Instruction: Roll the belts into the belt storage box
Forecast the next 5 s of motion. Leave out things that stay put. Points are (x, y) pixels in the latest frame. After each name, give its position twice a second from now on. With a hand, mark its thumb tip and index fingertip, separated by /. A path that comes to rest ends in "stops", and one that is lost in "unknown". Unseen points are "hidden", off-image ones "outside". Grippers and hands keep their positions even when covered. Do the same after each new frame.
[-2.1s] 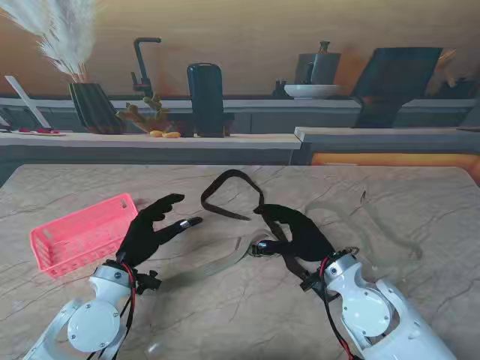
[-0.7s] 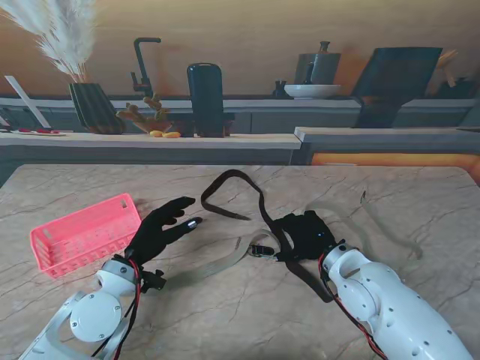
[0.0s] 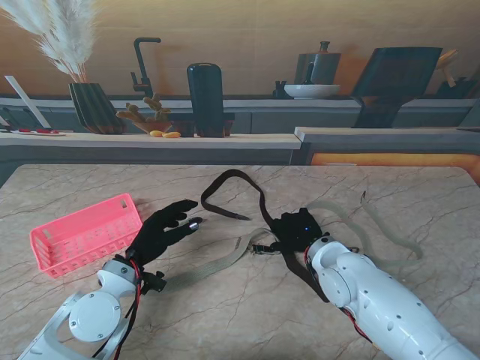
khaki woven belt: (187, 263) (189, 263) (188, 259) (186, 254) stops
left hand: (202, 220)/(197, 203) (202, 220)/(201, 206) (222, 218)/(223, 204) (230, 212)/(231, 203) (235, 216)/(235, 209) (242, 224)/(239, 217) (242, 227)/(238, 216) (243, 229)/(238, 216) stops
right hand: (269, 248)/(271, 225) (278, 237)/(272, 220) (271, 221)/(265, 209) (263, 211)/(254, 201) (259, 210)/(249, 201) (257, 210)/(246, 202) (257, 212)/(254, 190) (257, 214)/(256, 189) (257, 216)/(254, 196) (258, 215)/(256, 199) (260, 214)/(257, 202)

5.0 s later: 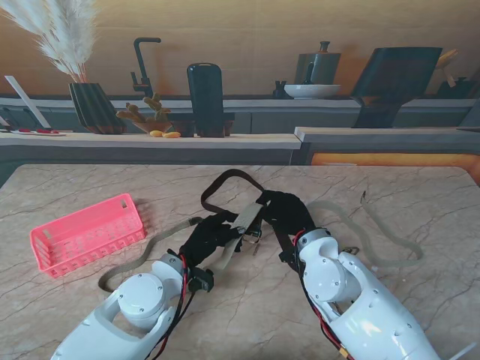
left hand: (244, 230)/(239, 216) (246, 232)/(240, 217) (245, 231)/(238, 216) (244, 230)/(236, 215) (243, 228)/(234, 213) (243, 226)/(233, 211) (245, 224)/(234, 212) (241, 221)/(232, 213) (236, 219)/(227, 213) (237, 219)/(229, 218) (239, 219)/(234, 220)
right hand: (260, 214)/(257, 202) (260, 207)/(254, 192) (257, 206)/(250, 191) (252, 206)/(245, 192) (248, 206)/(240, 193) (248, 206)/(240, 193) (251, 207)/(246, 193) (252, 209)/(248, 189) (253, 214)/(248, 183) (247, 219)/(236, 194) (247, 220)/(233, 206)

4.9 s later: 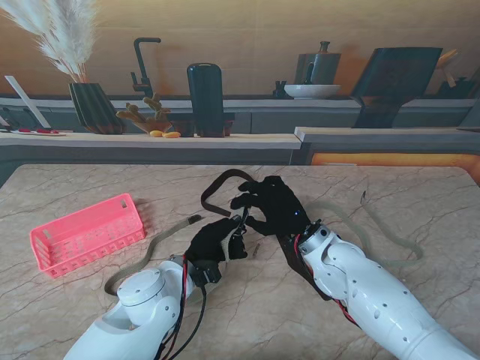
khaki woven belt: (183, 254) (184, 253) (184, 245) (186, 240) (185, 238) (182, 241) (181, 241) (183, 241) (186, 246) (190, 250) (193, 254)
left hand: (239, 219)/(234, 220) (241, 217)/(235, 219) (235, 205)/(231, 200) (239, 207)/(229, 193) (243, 204)/(228, 193) (235, 198)/(220, 192) (223, 201)/(211, 193) (231, 205)/(223, 194) (239, 216)/(230, 205) (247, 228)/(236, 215) (255, 238)/(243, 225)
right hand: (247, 220)/(232, 205) (248, 220)/(239, 209) (248, 206)/(246, 195) (245, 191)/(243, 179) (241, 197)/(233, 184) (231, 215)/(222, 193) (223, 223)/(221, 190) (234, 233)/(229, 195) (240, 232)/(229, 203) (246, 231)/(228, 211) (252, 230)/(228, 218)

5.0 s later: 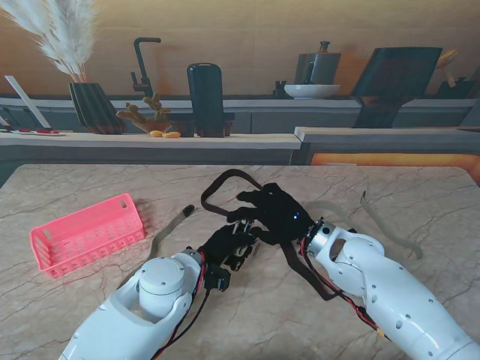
khaki woven belt: (193, 254) (194, 255) (195, 256) (197, 253) (200, 249) (203, 245) (207, 235) (206, 233) (202, 235) (199, 238) (203, 243)
left hand: (255, 238)/(243, 225) (256, 240)/(244, 228) (257, 242)/(246, 230) (254, 232)/(243, 225) (251, 225)/(241, 220) (252, 221)/(243, 216) (255, 218)/(249, 207) (252, 210)/(245, 198) (244, 202)/(232, 195) (242, 206)/(225, 200) (248, 216)/(229, 209)
right hand: (252, 230)/(228, 218) (253, 232)/(231, 222) (253, 234)/(235, 226) (253, 230)/(240, 222) (256, 224)/(246, 212) (261, 215)/(254, 201) (259, 200)/(254, 184) (251, 201)/(245, 182) (242, 215)/(232, 191) (242, 221)/(232, 195) (257, 221)/(243, 198)

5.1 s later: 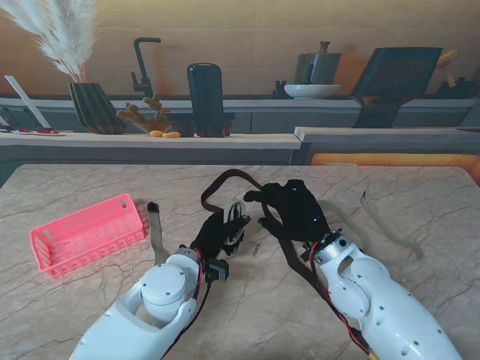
khaki woven belt: (203, 244) (206, 249) (208, 249) (209, 250) (212, 246) (217, 234) (220, 225) (220, 220) (218, 220) (216, 220) (211, 222)
left hand: (249, 218)/(230, 211) (253, 228)/(235, 219) (254, 231)/(236, 220) (255, 233)/(238, 221) (254, 230)/(242, 215) (252, 219)/(245, 204) (253, 217)/(246, 204) (254, 214)/(241, 205) (251, 211)/(238, 203) (246, 207)/(232, 198) (241, 201)/(223, 192)
right hand: (259, 220)/(245, 198) (261, 233)/(236, 213) (258, 231)/(234, 216) (255, 232)/(234, 219) (256, 229)/(240, 215) (258, 214)/(250, 199) (253, 204)/(247, 188) (247, 201)/(241, 184) (245, 206)/(235, 186) (241, 212)/(230, 190) (233, 220)/(226, 192)

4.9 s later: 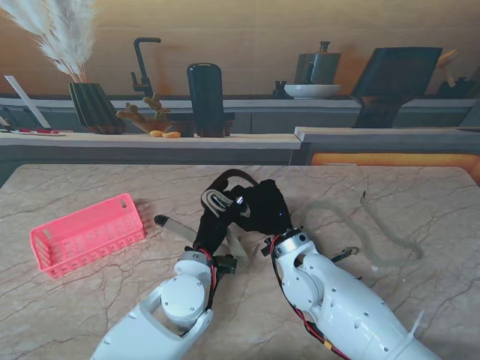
khaki woven belt: (212, 222) (208, 220) (211, 221) (218, 229) (224, 238) (226, 240) (229, 233) (241, 212) (244, 200) (236, 199) (230, 202)
left hand: (241, 200)/(223, 193) (237, 205)/(220, 191) (241, 208)/(237, 198) (248, 221)/(239, 209) (254, 235)/(236, 218) (256, 240)/(236, 222) (251, 227)/(241, 211) (250, 221)/(243, 204) (254, 220)/(248, 205) (254, 212)/(245, 201) (249, 207)/(236, 198)
right hand: (234, 218)/(227, 193) (227, 228)/(224, 189) (246, 222)/(242, 192) (253, 222)/(238, 199) (252, 227)/(226, 211) (250, 231)/(229, 220) (255, 220)/(240, 209) (268, 199)/(257, 183) (266, 189)/(259, 172) (249, 196)/(245, 178) (246, 209)/(237, 185)

